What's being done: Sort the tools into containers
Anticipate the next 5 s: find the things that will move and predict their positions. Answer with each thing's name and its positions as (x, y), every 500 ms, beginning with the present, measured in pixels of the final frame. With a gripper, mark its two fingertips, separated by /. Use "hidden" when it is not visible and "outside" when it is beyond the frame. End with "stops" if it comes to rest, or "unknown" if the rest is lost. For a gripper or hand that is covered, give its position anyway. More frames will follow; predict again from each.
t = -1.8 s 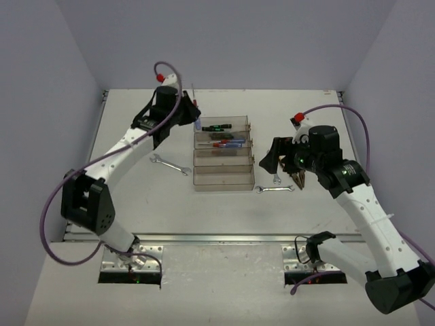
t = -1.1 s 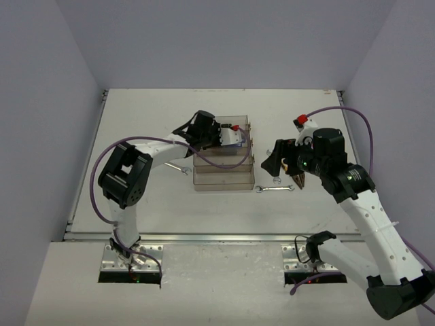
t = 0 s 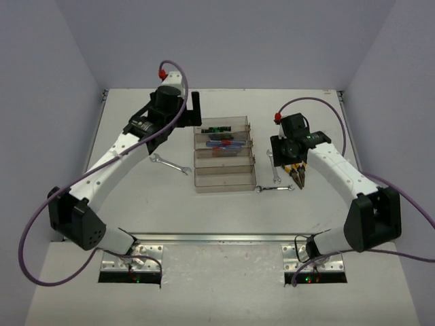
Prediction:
yellow-handled pliers: (292, 173) (292, 173) (291, 173) (294, 161) (269, 152) (232, 150) (223, 153) (228, 158) (232, 162) stops
robot's left gripper: (173, 112)/(199, 115) (160, 162)/(184, 165) (157, 168)/(181, 171) stops
robot's right gripper: (276, 164)/(285, 163) (281, 162)/(287, 161) (280, 165)/(284, 165) (286, 162)/(286, 162) (265, 125)/(265, 125) (231, 132)/(231, 132) (224, 129)/(224, 129) (223, 137)/(233, 143) (274, 125)/(287, 133) (291, 159)/(301, 161) (295, 158)/(296, 159)

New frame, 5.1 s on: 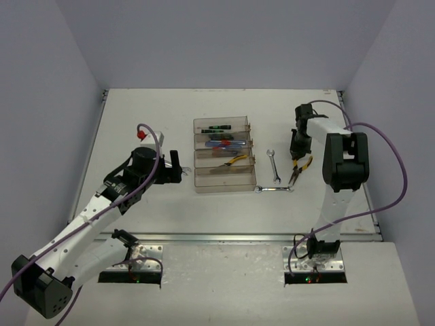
yellow-handled pliers: (298, 169) (292, 143) (241, 146) (227, 156) (233, 161) (235, 162) (235, 162) (235, 162) (235, 162) (235, 162) hidden
silver wrench: (273, 166) (273, 166) (273, 166) (273, 166) (273, 166) (273, 166) (273, 166) (274, 166) (266, 159) (245, 155) hidden
robot's left gripper: (156, 167)/(180, 170) (154, 167)/(179, 169) (152, 166)/(177, 168) (152, 166)/(176, 167) (145, 167)/(170, 165) (145, 171)/(170, 169) (146, 170)/(171, 170) stops
robot's right gripper: (295, 158)/(295, 158) (289, 124)/(289, 124) (239, 130)/(239, 130) (227, 134)/(229, 135) (229, 124)/(247, 135) (267, 156)/(278, 155) (270, 168)/(278, 167) (274, 166)/(274, 166) (277, 157)/(277, 157) (228, 156)/(228, 156) (229, 175)/(229, 175)

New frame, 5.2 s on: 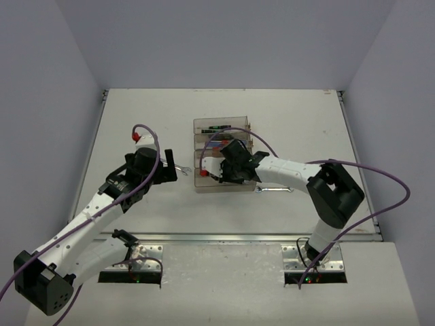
large silver wrench: (171, 164) (171, 164) (171, 164) (167, 167) (177, 166) (193, 165) (209, 163) (222, 175) (230, 182) stops
robot's left gripper: (147, 170)/(172, 170) (154, 171)/(176, 159) (161, 174)/(175, 160) (166, 170)/(168, 167) (162, 177)/(163, 176) (176, 162)/(177, 161) (202, 161)/(203, 160) (220, 172)/(220, 171) (229, 179)/(229, 178) (228, 179)/(228, 178) (225, 172)/(230, 158)
robot's right gripper: (230, 180)/(230, 176) (224, 170)/(233, 147) (242, 171)/(263, 158) (242, 173)/(263, 160) (238, 179)/(257, 165) (240, 176)/(260, 163) (246, 173)/(267, 160) (252, 174)/(274, 163) (252, 177)/(274, 165) stops

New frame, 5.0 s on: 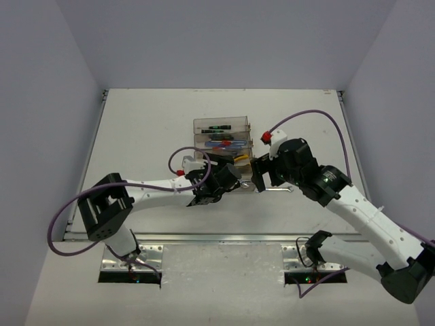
silver wrench: (275, 189) (275, 189) (275, 189) (275, 189) (278, 188) (282, 185) (275, 179) (240, 172) (228, 176) stops
robot's left gripper: (225, 172)/(230, 158) (194, 156)/(210, 138) (147, 163)/(171, 158) (140, 175)/(166, 172) (135, 174)/(159, 171) (134, 174)/(158, 171) (134, 174)/(158, 170) (137, 174)/(162, 170) (136, 174)/(161, 170) (142, 174)/(168, 170) (117, 150)/(142, 140)
robot's right gripper: (253, 178)/(275, 167) (266, 185)/(287, 177) (266, 202)/(273, 184) (266, 191)/(270, 179) (271, 186)/(271, 185) (279, 186)/(279, 186) (277, 171)/(277, 171) (228, 164)/(228, 164) (223, 175)/(222, 166) (247, 162)/(261, 143) (300, 146)/(329, 145)

